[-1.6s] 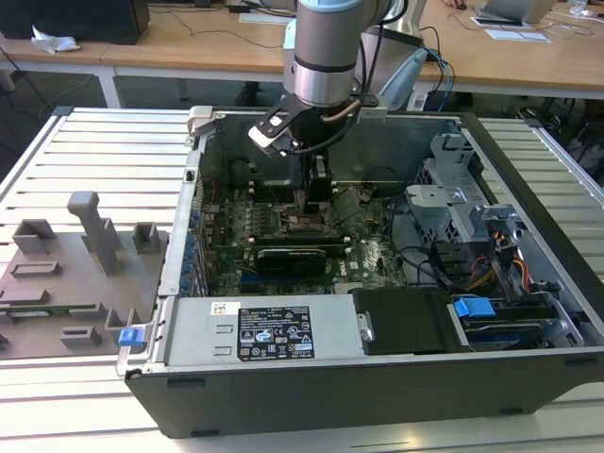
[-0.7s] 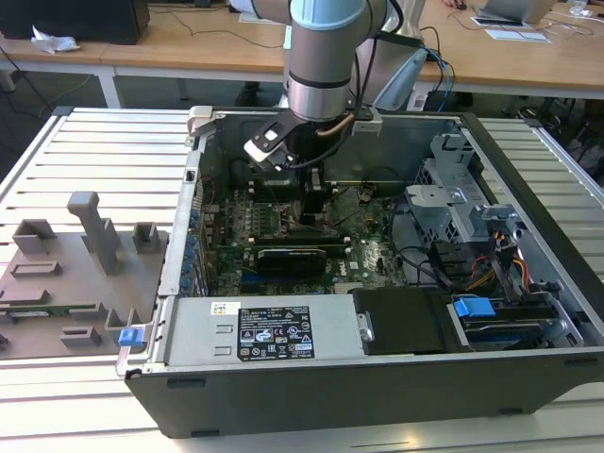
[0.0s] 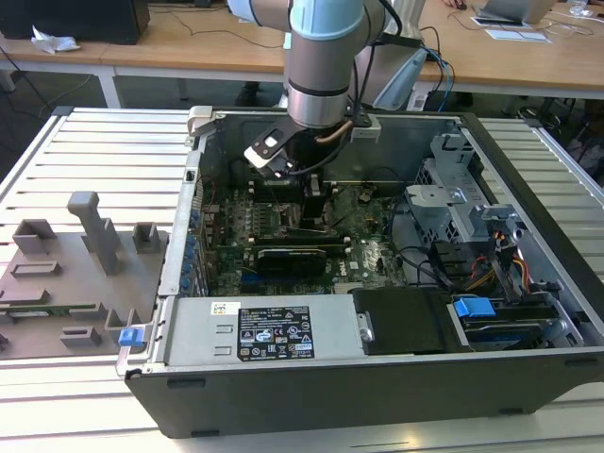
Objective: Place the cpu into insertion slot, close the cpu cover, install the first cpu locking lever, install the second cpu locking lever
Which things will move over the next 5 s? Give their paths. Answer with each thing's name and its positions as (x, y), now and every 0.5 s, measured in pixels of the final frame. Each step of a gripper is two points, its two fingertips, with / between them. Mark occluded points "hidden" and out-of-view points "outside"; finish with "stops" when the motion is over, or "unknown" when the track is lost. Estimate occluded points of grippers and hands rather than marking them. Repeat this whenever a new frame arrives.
gripper: (307, 227)/(303, 209) (306, 225)/(303, 207) (304, 227)/(301, 208) (303, 228)/(301, 210) (304, 229)/(301, 211) (304, 229)/(301, 211) (304, 230)/(301, 211) (304, 229)/(301, 208) (304, 220)/(302, 204) stops

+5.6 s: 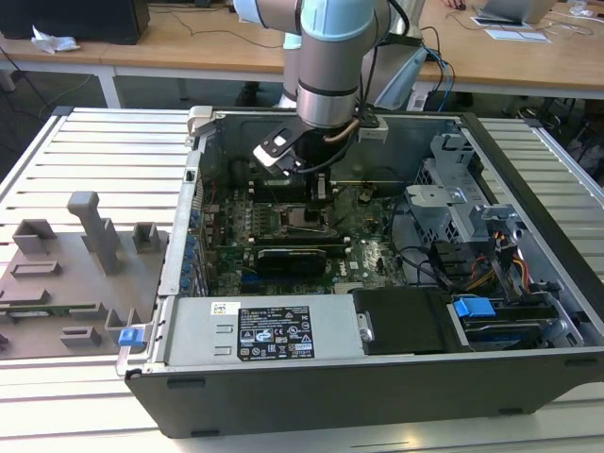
gripper: (311, 218)/(311, 218) (313, 209)/(313, 209) (313, 204)/(313, 204) (314, 202)/(314, 202) (314, 199)/(314, 198) (314, 196)/(314, 196) (315, 192)/(315, 192) (316, 187)/(316, 186) (317, 178)/(317, 178) stops

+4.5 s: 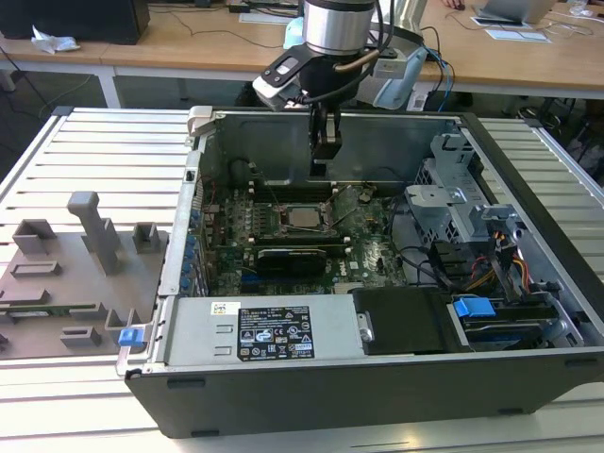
gripper: (317, 175)/(317, 175) (317, 175)/(317, 175) (317, 175)/(317, 175) (320, 175)/(320, 175) (334, 175)/(334, 175) (346, 175)/(346, 175) (356, 175)/(356, 175) (362, 175)/(362, 175) (366, 177)/(365, 177) (369, 180)/(369, 180) (370, 183)/(370, 183)

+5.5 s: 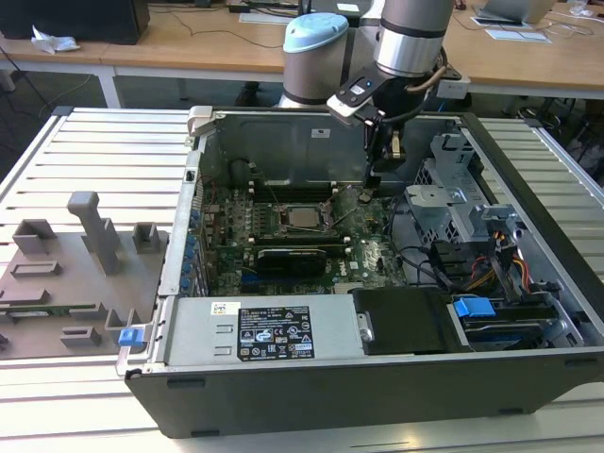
metal cpu locking lever: (344, 217) (344, 217) (344, 217) (344, 217) (344, 217) (341, 215) (339, 214) (336, 213) (334, 212) stops
gripper: (371, 186)/(370, 186) (371, 188)/(371, 188) (370, 191)/(370, 191) (369, 196)/(369, 196) (365, 200)/(365, 200) (359, 200)/(359, 199) (354, 200)/(354, 199) (348, 200)/(348, 199) (344, 200)/(344, 199) (341, 200)/(341, 200) (339, 200)/(339, 200)

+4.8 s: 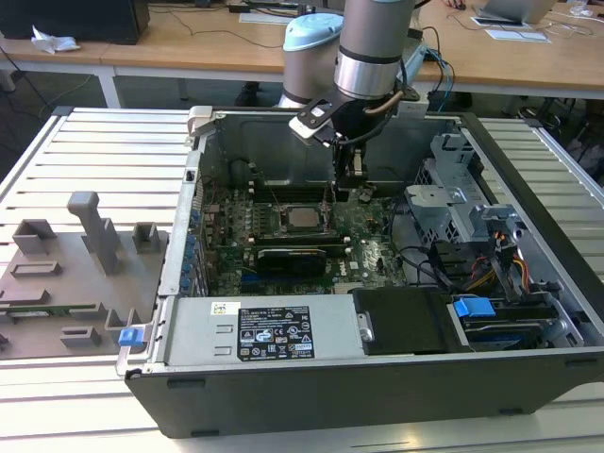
metal cpu locking lever: (331, 211) (329, 211) (327, 211) (324, 212) (321, 213) (319, 214) (317, 215) (315, 216) (313, 219) (309, 224) (307, 226)
gripper: (340, 200)/(339, 200) (336, 200)/(336, 200) (333, 200)/(333, 200) (327, 200)/(327, 200) (322, 201)/(322, 200) (318, 204)/(318, 204) (315, 206)/(315, 205) (315, 208)/(315, 208) (314, 211)/(314, 211) (308, 216)/(308, 215) (292, 216)/(292, 216)

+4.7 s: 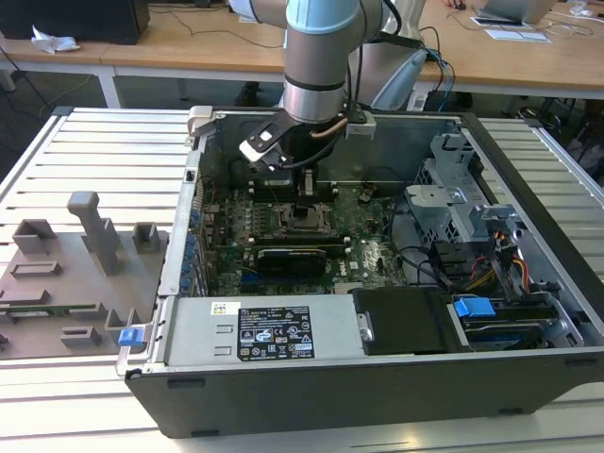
gripper: (299, 216)/(299, 215) (289, 216)/(289, 216) (284, 217)/(284, 217) (284, 219)/(284, 218) (284, 215)/(284, 215) (296, 215)/(296, 215) (310, 215)/(310, 214) (313, 213)/(312, 213) (313, 211)/(313, 211) (313, 207)/(313, 207) (314, 201)/(314, 200)

